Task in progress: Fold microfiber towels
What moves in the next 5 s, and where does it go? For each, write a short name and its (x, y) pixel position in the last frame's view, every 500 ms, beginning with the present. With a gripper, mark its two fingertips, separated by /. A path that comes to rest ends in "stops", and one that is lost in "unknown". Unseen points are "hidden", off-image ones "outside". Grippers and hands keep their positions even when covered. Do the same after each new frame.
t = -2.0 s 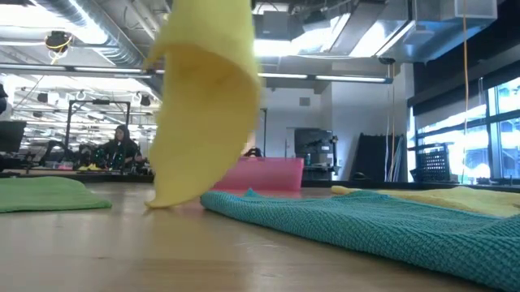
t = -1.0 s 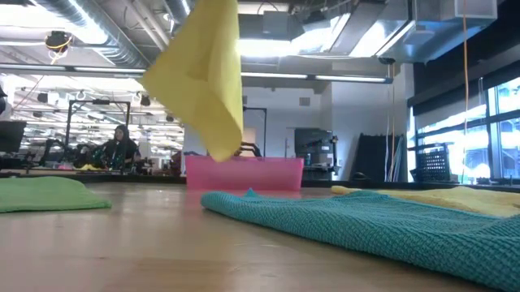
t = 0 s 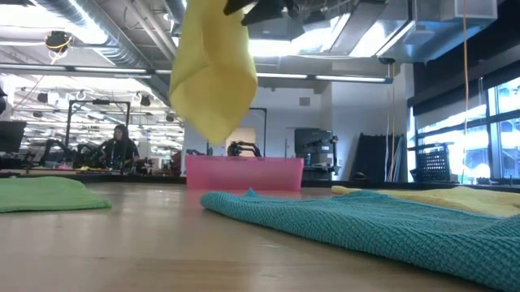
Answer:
yellow microfiber towel: (214, 63) (220, 57) (225, 51) (222, 46) (219, 61) (218, 74) (224, 80) (225, 84) (222, 89) (221, 103) (227, 115)
robot's right gripper: (225, 14)/(242, 24) (202, 19)/(216, 40) (239, 48)/(253, 51) (231, 44)/(245, 48) outside/(223, 1) outside outside outside outside outside outside

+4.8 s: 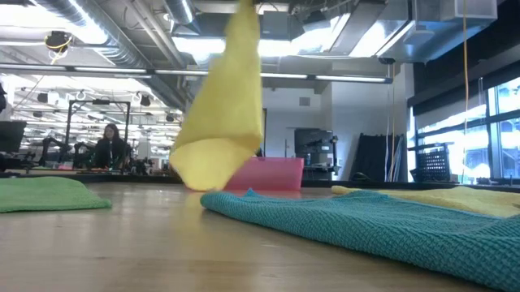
yellow microfiber towel: (224, 115) (231, 115) (239, 115) (240, 115) (238, 114) (240, 111) (241, 109) (241, 108) (239, 107) (238, 106) (226, 99)
robot's right gripper: (250, 1)/(252, 1) outside outside outside outside outside outside outside outside outside outside

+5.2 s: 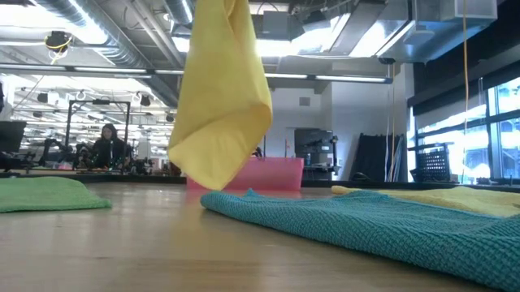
yellow microfiber towel: (220, 96) (208, 92) (206, 97) (211, 96) (192, 101) (199, 101) (201, 101) (215, 96) (208, 99) stops
robot's right gripper: outside outside/(237, 10) outside outside outside outside (207, 10)/(216, 22) (223, 46)/(230, 50) (236, 74)/(239, 75) (240, 79)/(243, 80) (240, 80)/(243, 81)

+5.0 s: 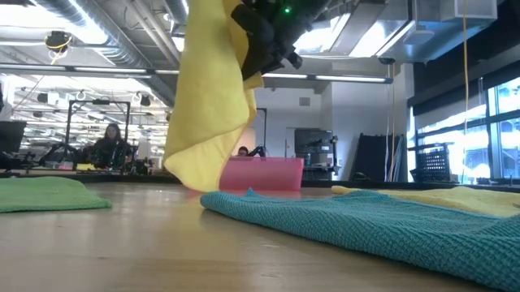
yellow microfiber towel: (211, 97) (209, 97) (205, 86) (200, 86) (195, 89) (190, 88) (197, 105) (206, 152) (211, 146) (202, 153) (199, 158)
robot's left gripper: outside outside outside outside outside outside outside (138, 94)/(138, 94) (142, 84)/(142, 84) (130, 89)/(130, 89) (136, 103)/(136, 103)
robot's right gripper: (240, 80)/(243, 81) (244, 77)/(245, 77) (252, 83)/(253, 83) (252, 83)/(252, 83) (264, 62)/(265, 62) (290, 8)/(290, 9) outside (296, 110)/(296, 110) (288, 96)/(288, 96) (296, 121)/(296, 122) (285, 112)/(285, 112)

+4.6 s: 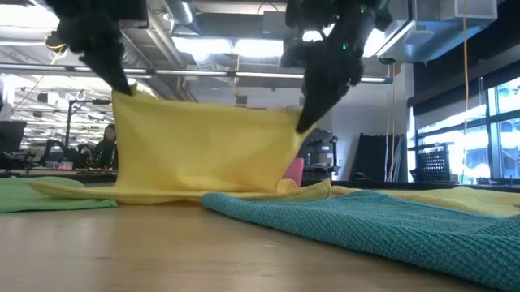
yellow microfiber towel: (200, 154) (199, 158) (199, 163) (198, 167) (198, 170) (197, 172) (193, 171) (190, 177) (188, 181) (187, 183) (184, 187)
robot's left gripper: (127, 101)/(127, 101) (136, 103)/(136, 103) (120, 132)/(120, 132) (107, 134)/(107, 134) (90, 152)/(90, 152) (88, 150)/(88, 150) (74, 147)/(74, 147) (79, 146)/(78, 143) (72, 147)/(70, 142) (72, 148)/(70, 143) (81, 153)/(80, 151)
robot's right gripper: (302, 134)/(302, 134) (285, 113)/(285, 113) (286, 135)/(286, 134) (293, 147)/(293, 147) (299, 162)/(299, 162) (302, 161)/(302, 162) (306, 160)/(305, 160) (307, 159)/(304, 161) (318, 152)/(312, 158) (343, 165)/(333, 168) (324, 157)/(321, 159)

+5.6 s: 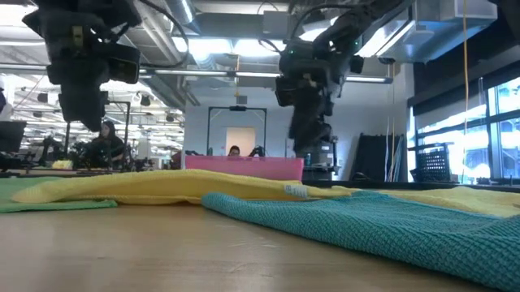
yellow microfiber towel: (184, 187) (184, 187) (184, 187) (184, 187) (190, 188) (211, 188) (265, 188) (283, 188) (283, 188) (279, 188) (262, 189)
teal microfiber towel: (400, 230) (400, 230) (400, 230) (400, 230) (400, 230) (404, 231) (420, 232) stops
robot's left gripper: (96, 129)/(97, 121) (116, 128)/(119, 120) (127, 134)/(130, 128) (136, 137)/(139, 133) (156, 128)/(158, 124) (173, 120)/(174, 115) (194, 109)/(195, 103) (185, 111)/(186, 104) (182, 76)/(184, 66) (161, 28)/(162, 15) (139, 11)/outside
robot's right gripper: (290, 138)/(294, 150) (284, 162)/(291, 176) (285, 182)/(290, 194) (290, 190)/(293, 195) (298, 194)/(299, 195) (304, 164)/(304, 164) (375, 191)/(376, 192) (340, 150)/(342, 154) (245, 144)/(247, 151) (204, 179)/(206, 184) (196, 192)/(203, 193)

